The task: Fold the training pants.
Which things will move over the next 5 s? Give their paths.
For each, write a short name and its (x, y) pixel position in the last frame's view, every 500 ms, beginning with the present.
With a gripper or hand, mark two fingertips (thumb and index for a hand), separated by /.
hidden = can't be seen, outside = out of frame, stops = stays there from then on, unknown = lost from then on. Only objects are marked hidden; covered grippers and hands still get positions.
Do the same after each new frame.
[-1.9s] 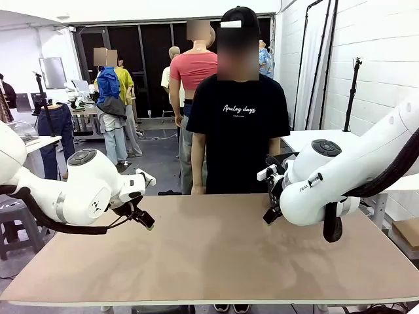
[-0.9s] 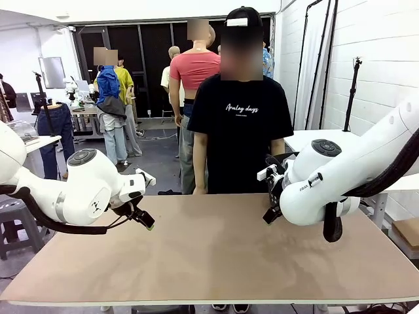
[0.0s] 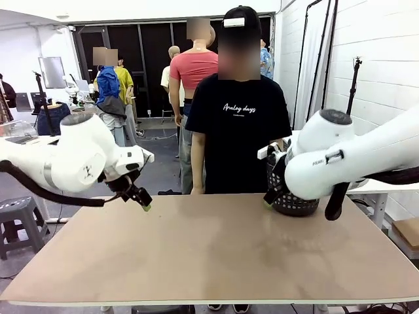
gray training pants: (297, 183) (297, 183) (297, 183) (297, 183) (297, 183) (297, 183) (297, 184) (300, 177) (293, 137) (227, 112) (201, 139)
hand on the left: (202, 198)/(198, 207) (203, 198)/(199, 207) (203, 198)/(199, 207) (231, 170)/(226, 176) (288, 154)/(295, 155) (297, 175)/(302, 179) (300, 180)/(304, 184) (305, 166)/(301, 173) (278, 105)/(280, 114) (204, 83)/(201, 83) (188, 109)/(180, 110)
hand on the right: outside outside outside outside outside outside outside outside outside (256, 188)/(262, 196) (235, 144)/(234, 155)
robot's left gripper: (148, 209)/(129, 200) (144, 189)/(124, 180) (140, 179)/(119, 169) stops
robot's right gripper: (285, 193)/(267, 205) (295, 168)/(276, 180) (297, 158)/(278, 171) stops

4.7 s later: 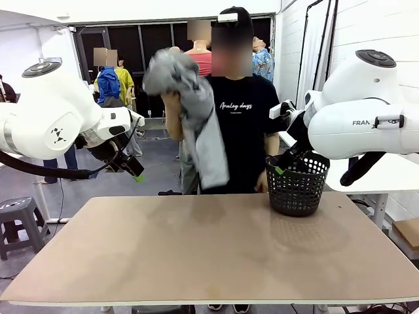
gray training pants: (193, 114) (206, 156) (207, 158) (209, 160) (211, 158) (212, 168) (214, 178) (216, 183) (214, 182) (208, 155) (203, 132)
hand on the left: (177, 85)/(170, 78) (196, 125)/(187, 130) (193, 129)/(187, 136) (192, 133)/(189, 140) (200, 120)/(204, 121) (199, 124)/(203, 126) (192, 136)/(194, 143) (183, 144)/(184, 152) (182, 147)/(183, 154) (164, 96)/(166, 106) (145, 61)/(146, 70)
hand on the right: (256, 188)/(262, 196) (221, 114)/(215, 128) (220, 120)/(216, 130) (220, 120)/(217, 128) (215, 109)/(208, 113) (229, 131)/(223, 138) (243, 149)/(239, 159) (247, 147)/(243, 155) (247, 149)/(244, 156) (246, 92)/(242, 101) (243, 62)/(241, 70)

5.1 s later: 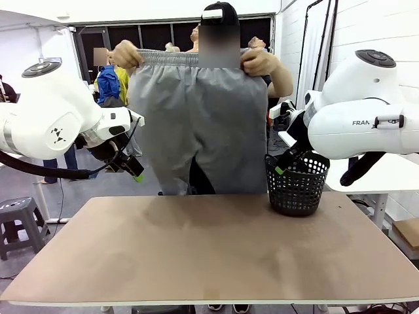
gray training pants: (202, 128) (207, 139) (212, 150) (219, 148) (216, 139) (221, 144) (223, 144) (223, 142) stops
hand on the left: (141, 54)/(142, 63) (167, 61)/(168, 68) (194, 67)/(194, 74) (203, 67)/(206, 73) (192, 71)/(191, 84) (213, 80)/(215, 89) (217, 80)/(219, 89) (220, 77)/(221, 85) (220, 73)/(221, 81) (219, 74)/(219, 82) (221, 76)/(223, 83)
hand on the right: (243, 56)/(240, 63) (233, 65)/(230, 72) (223, 73)/(219, 81) (227, 73)/(223, 78) (232, 75)/(227, 82) (227, 77)/(219, 86) (229, 77)/(221, 84) (233, 107)/(226, 114) (239, 149)/(233, 158) (243, 153)/(239, 163) (252, 175)/(252, 185)

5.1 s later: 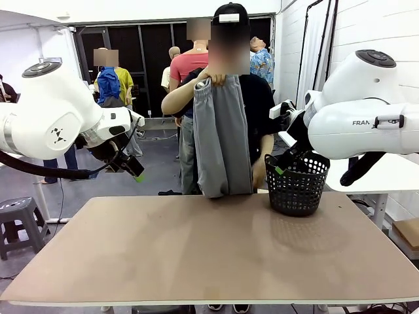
gray training pants: (223, 139) (224, 142) (226, 145) (226, 145) (224, 144) (220, 144) (217, 144) (213, 144) (214, 149) (215, 154) (217, 159)
hand on the left: (222, 76)/(224, 83) (226, 78)/(226, 87) (230, 81)/(229, 90) (226, 82)/(224, 92) (208, 87)/(206, 99) (211, 86)/(206, 100) (218, 84)/(210, 100) (224, 82)/(214, 99) (231, 87)/(217, 106) (236, 95)/(221, 116) (242, 101)/(224, 123)
hand on the right: (254, 179)/(255, 189) (247, 137)/(244, 144) (240, 94)/(233, 99) (238, 85)/(230, 91) (244, 87)/(237, 94) (245, 86)/(241, 94) (246, 85)/(245, 92) (247, 85)/(249, 91) (253, 110)/(257, 117) (262, 141)/(265, 150) (269, 167)/(272, 177)

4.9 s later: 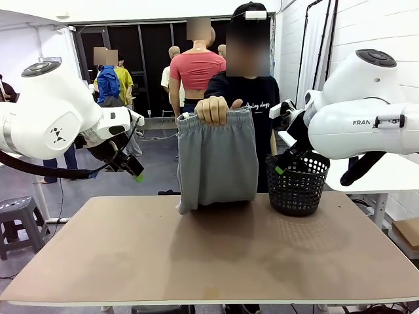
gray training pants: (217, 159) (220, 159) (220, 159) (220, 162) (220, 164) (220, 164) (221, 165) (221, 166) (222, 167) stops
hand on the left: (241, 101)/(223, 124) (246, 101)/(228, 122) (251, 103)/(230, 124) (250, 108)/(230, 129) (249, 113)/(229, 133) (247, 111)/(229, 133) (251, 114)/(230, 135) (253, 118)/(232, 135) (248, 122)/(234, 135) (248, 124)/(236, 137) (249, 125)/(237, 137)
robot's left gripper: (140, 179)/(119, 169) (140, 179)/(119, 169) (140, 179)/(119, 169) (141, 181)/(125, 167) (136, 187)/(130, 168) (138, 193)/(139, 174) (139, 196)/(140, 177) (156, 194)/(159, 174) (166, 192)/(168, 172) (172, 188)/(172, 169) (186, 186)/(187, 167)
robot's right gripper: (297, 157)/(278, 171) (297, 157)/(278, 171) (297, 157)/(278, 171) (298, 153)/(283, 170) (298, 154)/(295, 176) (297, 158)/(297, 180) (295, 159)/(295, 181) (278, 164)/(277, 186) (267, 162)/(265, 183) (264, 166)/(263, 186) (257, 162)/(256, 181)

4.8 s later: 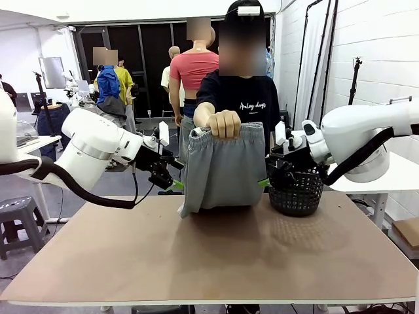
hand on the left: (249, 125)/(237, 137) (249, 125)/(237, 137) (249, 126)/(237, 137) (250, 125)/(238, 137) (250, 125)/(239, 137) (250, 125)/(239, 137) (250, 123)/(239, 136) (249, 123)/(238, 136) (249, 122)/(238, 133) (250, 120)/(238, 127) (251, 119)/(239, 120)
robot's left gripper: (181, 187)/(182, 168) (190, 183)/(191, 164) (192, 180)/(193, 162) (199, 173)/(201, 155) (204, 174)/(204, 157) (209, 175)/(209, 157) (213, 167)/(212, 152) (213, 159)/(213, 152) (212, 157)/(212, 156) (208, 153)/(208, 152) (210, 154)/(210, 153)
robot's right gripper: (260, 165)/(259, 185) (253, 158)/(251, 177) (253, 158)/(251, 177) (249, 152)/(248, 172) (245, 151)/(244, 171) (241, 151)/(241, 171) (242, 150)/(242, 167) (238, 158)/(238, 164) (237, 156)/(237, 157) stops

